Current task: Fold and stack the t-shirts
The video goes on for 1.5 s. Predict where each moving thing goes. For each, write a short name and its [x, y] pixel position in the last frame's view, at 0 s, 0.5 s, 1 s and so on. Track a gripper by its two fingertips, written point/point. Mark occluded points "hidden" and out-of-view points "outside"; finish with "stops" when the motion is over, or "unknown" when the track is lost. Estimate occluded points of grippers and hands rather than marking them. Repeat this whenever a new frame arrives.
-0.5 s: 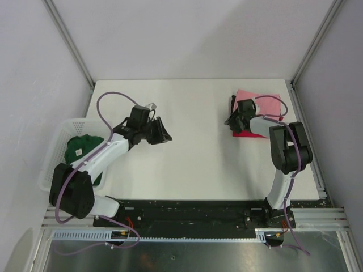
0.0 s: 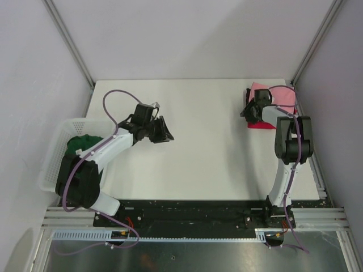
robot's left gripper: [170, 140]/[173, 139] [169, 140]/[173, 138] [160, 140]/[168, 138] [142, 148]/[159, 148]
robot's right gripper: [242, 116]/[248, 121] [246, 116]/[252, 121] [216, 116]/[230, 121] [213, 136]/[231, 140]

